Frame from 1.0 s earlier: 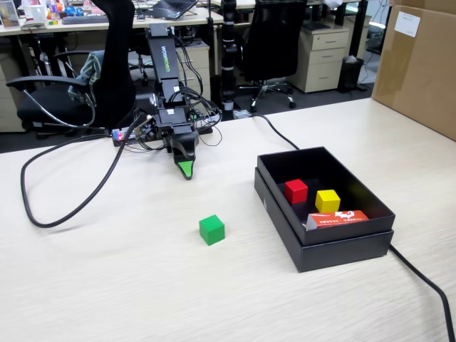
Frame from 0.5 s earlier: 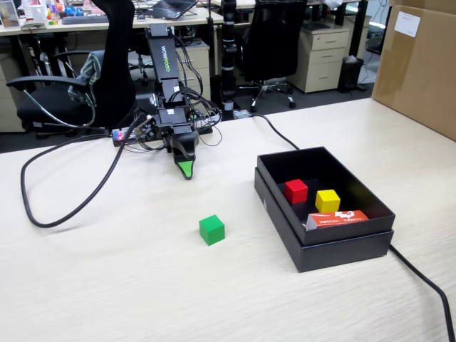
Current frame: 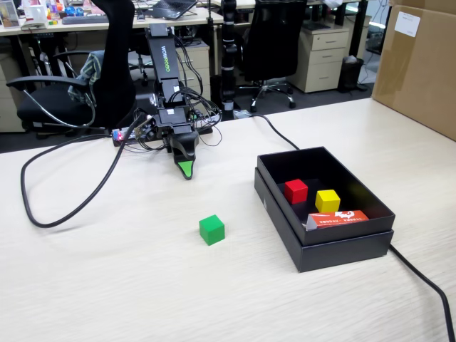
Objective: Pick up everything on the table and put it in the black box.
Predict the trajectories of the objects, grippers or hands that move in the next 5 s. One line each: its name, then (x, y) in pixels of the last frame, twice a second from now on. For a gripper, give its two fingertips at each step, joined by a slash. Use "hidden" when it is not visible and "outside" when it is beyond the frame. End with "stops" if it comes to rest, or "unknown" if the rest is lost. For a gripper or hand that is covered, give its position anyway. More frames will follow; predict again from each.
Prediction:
green cube: (212, 230) (212, 230) (212, 230) (212, 230) (212, 230) (212, 230) (212, 230) (229, 212) (257, 181) (285, 150) (293, 165)
black robot gripper: (189, 179)/(192, 160) (189, 179)/(192, 160) (189, 179)/(192, 160) (188, 174)/(191, 160) (188, 177)/(190, 174) (197, 198)/(203, 203) (205, 219)/(217, 232) (225, 212)/(239, 224) (252, 185)/(268, 192) (278, 158)/(296, 160) (285, 168)/(301, 176)

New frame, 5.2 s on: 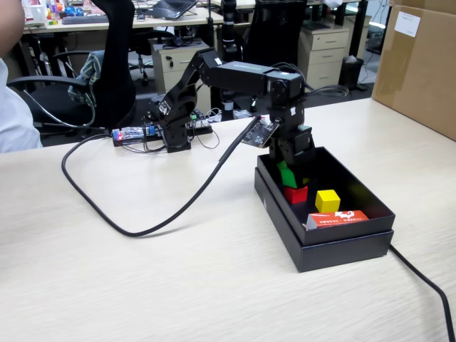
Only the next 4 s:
black robot gripper: (286, 176)/(301, 187) (268, 142)/(287, 134) (241, 120)/(260, 96) (204, 144)/(211, 125) (193, 169)/(195, 151) (190, 179)/(193, 160) stops

